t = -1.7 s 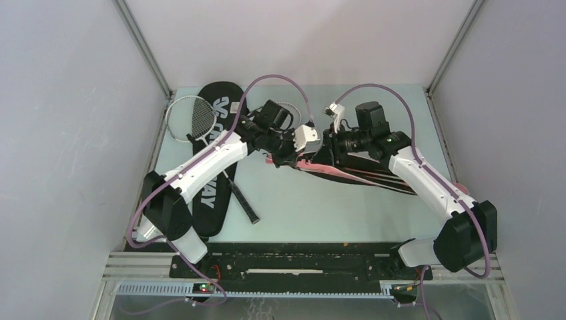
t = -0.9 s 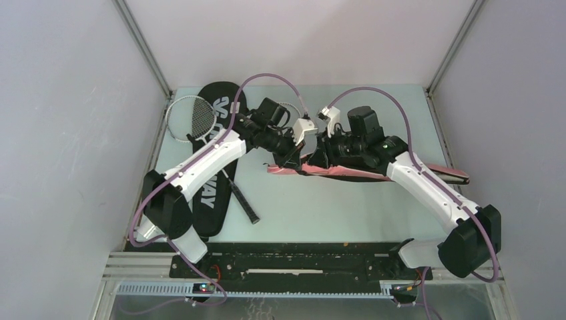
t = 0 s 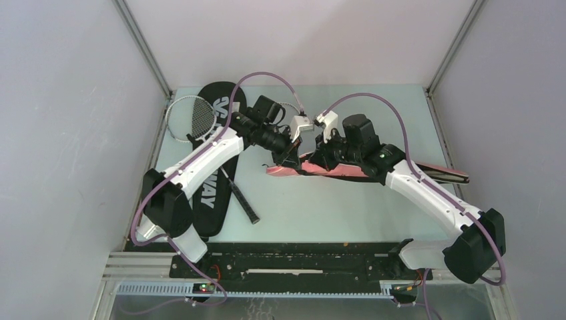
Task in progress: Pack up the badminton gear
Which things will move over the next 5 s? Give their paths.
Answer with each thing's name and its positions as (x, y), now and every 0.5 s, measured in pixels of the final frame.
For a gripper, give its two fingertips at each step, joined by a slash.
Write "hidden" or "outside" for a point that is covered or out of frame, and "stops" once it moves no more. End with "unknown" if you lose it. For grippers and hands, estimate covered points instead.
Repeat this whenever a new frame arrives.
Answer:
pink racket bag: (363, 171) (363, 171) (354, 167) (341, 162) (336, 161) (341, 159) (346, 159) (358, 147) (378, 126) (383, 139) (384, 147)
robot's left gripper: (301, 168)/(301, 168) (301, 167)/(301, 167) (298, 163)/(298, 163) (276, 152)/(276, 152) (268, 153)/(268, 153) (272, 139)/(272, 139) (278, 129)/(278, 130) (271, 94)/(280, 123) (216, 104)/(240, 122) (185, 145)/(208, 157) (191, 162)/(211, 175)
robot's right gripper: (311, 159)/(311, 159) (314, 157)/(314, 157) (333, 158)/(333, 158) (396, 170)/(396, 170) (441, 192)/(441, 192) (417, 174)/(439, 163) (357, 177)/(370, 156) (365, 155)/(365, 155) (383, 133)/(383, 133) (391, 133)/(406, 133) (391, 123)/(414, 113)

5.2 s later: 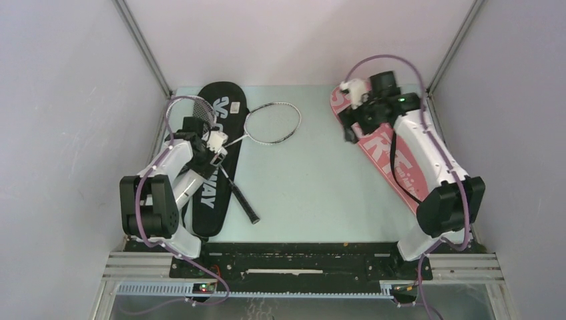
white badminton racket: (215, 156) (215, 156) (215, 156) (217, 159) (279, 146) (341, 134) (343, 139) stops
white shuttlecock tube: (180, 193) (173, 191) (165, 186) (162, 181) (158, 182) (155, 183) (161, 186) (167, 188) (175, 196) stops
robot's left gripper: (192, 167)/(207, 178) (177, 172)/(190, 174) (160, 165)/(174, 165) (158, 164)/(171, 163) (154, 162)/(168, 161) (153, 162)/(167, 163) (156, 165)/(176, 168) (178, 135)/(201, 144) (224, 129)/(237, 138) (225, 142)/(233, 148) (227, 142)/(234, 147)
robot's right gripper: (347, 138)/(365, 124) (266, 169)/(277, 157) (233, 193)/(244, 178) (250, 183)/(251, 183) (306, 148)/(306, 148) (366, 170)/(367, 169) (365, 175)/(374, 171) (356, 167)/(373, 160) stops

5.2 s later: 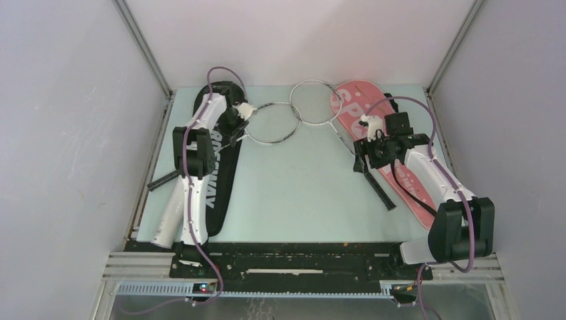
white badminton racket: (343, 141) (343, 141) (343, 141) (343, 141) (343, 141) (343, 139) (342, 136) (343, 131) (353, 134) (362, 140) (366, 144)
black and white badminton racket: (231, 144) (232, 145) (233, 145) (233, 145) (233, 145) (237, 141) (242, 136) (248, 127) (275, 127) (304, 143) (320, 158)
white shuttlecock tube: (175, 196) (175, 196) (175, 196) (177, 197) (178, 197) (182, 199) (188, 202) stops
robot's left gripper: (230, 143)/(233, 145) (233, 144)/(233, 144) (235, 131)/(242, 135) (245, 132)/(256, 139) (247, 136)/(257, 143) (247, 143)/(256, 150) (251, 149)/(253, 150) (261, 111)/(262, 112) (283, 104)/(284, 104) (315, 128)/(315, 128) (324, 142)/(330, 141)

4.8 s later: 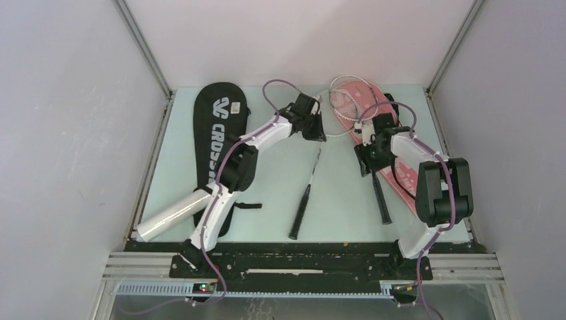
black racket bag: (218, 155) (218, 155) (218, 155) (218, 155) (219, 156) (219, 156) (219, 156) (219, 156) (223, 154) (241, 150) (256, 151)
white shuttlecock tube: (191, 204) (191, 204) (191, 204) (188, 202) (169, 178) (174, 181) stops
robot's left gripper: (324, 140)/(325, 140) (306, 137)/(322, 140) (235, 158)/(250, 176) (218, 172)/(228, 181) (172, 142)/(186, 143) (172, 141)/(195, 140) (226, 119)/(244, 124) (235, 131)/(243, 134) (240, 134)/(240, 134) (251, 105)/(251, 105) (263, 113)/(263, 113)
robot's right gripper: (362, 175)/(373, 171) (359, 167)/(372, 162) (335, 169)/(347, 158) (336, 169)/(348, 158) (336, 169)/(348, 159) (336, 169)/(348, 159) (337, 168)/(349, 159) (338, 168)/(350, 159) (338, 168)/(350, 159) (316, 143)/(328, 134) (280, 135)/(293, 132)

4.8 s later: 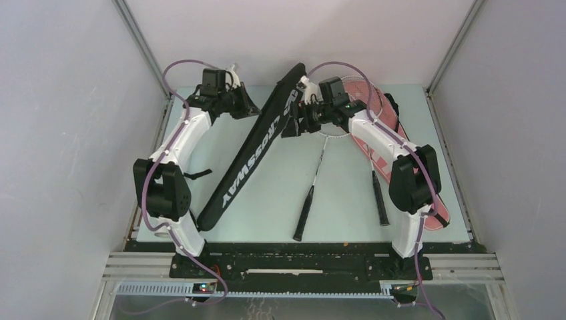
black racket bag: (253, 148) (261, 158) (269, 159) (268, 165) (268, 168) (269, 167) (273, 163) (275, 154) (266, 153) (259, 148) (254, 142)
robot's left gripper: (260, 112)/(260, 112) (276, 124)/(276, 124) (280, 122)/(280, 122) (279, 138)/(293, 142) (279, 140)/(294, 148) (278, 129)/(295, 142) (283, 139)/(283, 140) (276, 134)/(276, 134) (265, 129)/(265, 129) (264, 129)/(264, 129) (251, 126)/(251, 126)
robot's right gripper: (282, 135)/(295, 131) (284, 125)/(298, 126) (297, 129)/(300, 129) (301, 131)/(301, 131) (303, 134)/(303, 134) (304, 133)/(304, 133) (310, 133)/(310, 133) (326, 129)/(341, 129) (355, 133)/(371, 129) (365, 140)/(369, 138) (369, 133)/(369, 133)

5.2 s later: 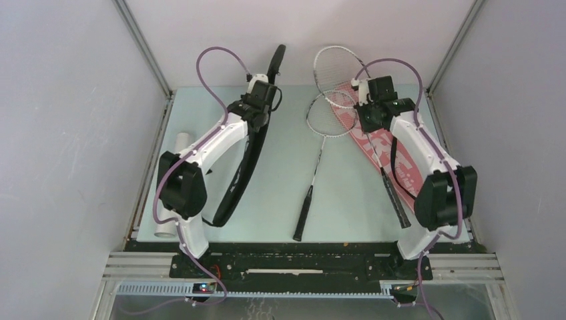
black racket bag: (252, 139) (253, 136) (256, 127) (257, 110) (264, 94) (274, 93) (278, 111) (272, 134) (269, 149) stops
white badminton racket: (365, 132) (353, 146) (355, 150) (356, 151) (355, 150) (356, 151) (356, 150) (355, 152) (355, 155) (354, 158) (354, 162)
robot's left gripper: (250, 117)/(250, 117) (253, 128)/(253, 128) (254, 114)/(254, 114) (253, 78)/(253, 78) (270, 66)/(270, 66) (285, 57)/(285, 57) (280, 93)/(280, 93) (271, 115)/(271, 115) (271, 129)/(271, 129) (272, 133)/(273, 133) (271, 136)/(278, 138)
robot's right gripper: (364, 129)/(364, 129) (346, 152)/(346, 152) (356, 153)/(356, 153) (355, 152)/(355, 152) (354, 148)/(354, 148) (356, 152)/(356, 152) (353, 151)/(353, 151) (354, 151)/(354, 151) (354, 155)/(354, 155) (351, 159)/(351, 159) (355, 163)/(355, 163)

